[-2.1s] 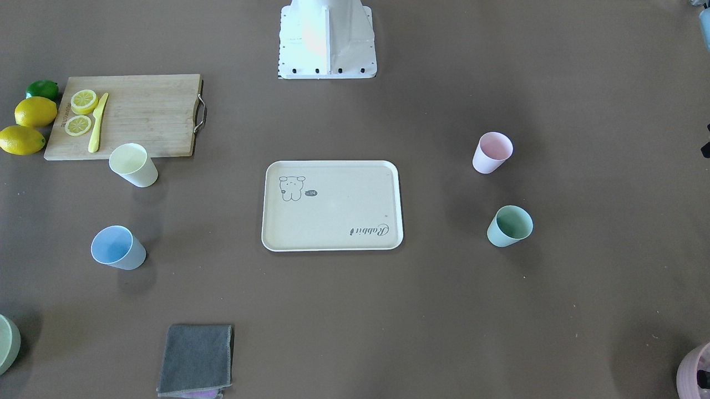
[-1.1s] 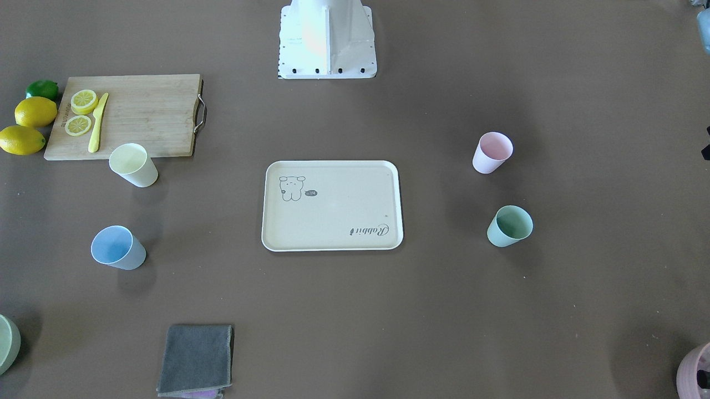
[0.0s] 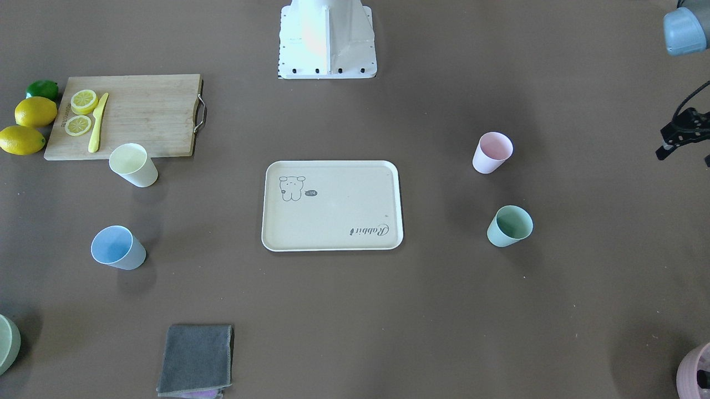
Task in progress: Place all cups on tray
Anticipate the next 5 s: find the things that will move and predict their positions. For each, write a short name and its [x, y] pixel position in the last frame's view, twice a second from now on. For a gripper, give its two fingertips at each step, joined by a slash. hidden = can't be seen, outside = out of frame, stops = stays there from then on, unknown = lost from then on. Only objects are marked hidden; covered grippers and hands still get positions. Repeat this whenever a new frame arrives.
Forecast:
pink cup: [493, 152] [493, 152] [493, 152] [490, 152] [478, 153] [466, 154] [436, 161] [396, 172] [387, 172] [382, 172] [382, 172]
pale yellow cup: [133, 165] [133, 165] [133, 165] [133, 165] [133, 165] [133, 165] [142, 167] [154, 170] [218, 169] [263, 170] [271, 176]
robot's left gripper: [705, 162]/[659, 155] [608, 159]/[568, 154] [555, 155]/[519, 149] [529, 151]/[498, 146] [505, 152]/[498, 151] [490, 152]/[489, 152] [446, 159]/[445, 159] [409, 170]/[408, 170] [395, 171]/[394, 171] [402, 171]/[387, 171] [476, 195]/[434, 190]
robot's right gripper: outside outside [58, 156]/[16, 167] [88, 156]/[49, 166] [110, 159]/[72, 167] [122, 168]/[90, 173] [116, 171]/[108, 172] [138, 170]/[137, 171] [210, 170]/[209, 170] [253, 168]/[252, 168] [267, 169]/[255, 169]

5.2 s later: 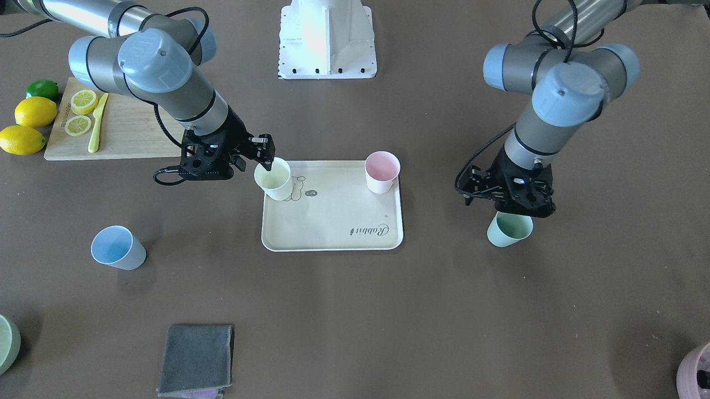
green cup: [509, 226] [509, 226] [505, 229] [499, 233] [444, 230] [416, 223] [394, 216] [385, 213] stops
blue cup: [118, 247] [118, 247] [118, 247] [118, 247] [118, 247] [142, 242] [172, 235] [206, 230] [243, 226] [281, 223] [290, 221]
robot's left gripper: [507, 206]/[465, 200] [543, 233]/[504, 227] [550, 241]/[518, 237] [516, 237]/[514, 237] [461, 233]/[459, 233] [418, 220]/[416, 220] [401, 213]/[399, 213] [426, 218]/[400, 216] [484, 223]/[443, 218] [502, 217]/[461, 212] [544, 204]/[503, 199]
robot's right gripper: [267, 168]/[246, 168] [230, 176]/[190, 177] [204, 185]/[163, 187] [124, 216]/[77, 220] [93, 246]/[47, 250] [108, 243]/[79, 245] [130, 235]/[128, 235] [220, 218]/[219, 218] [274, 209]/[273, 209] [286, 210]/[265, 210] [216, 209]/[173, 210]

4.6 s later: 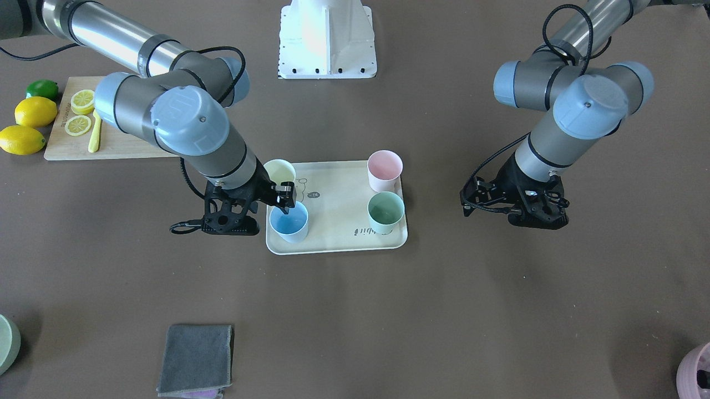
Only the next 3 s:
robot's left gripper: [507, 215]/[466, 211] [564, 200]/[522, 195] [674, 184]/[626, 175] outside/[687, 146] outside/[695, 140] stops
robot's right gripper: [283, 210]/[255, 210] [181, 210]/[137, 213] [48, 212]/outside outside outside stops

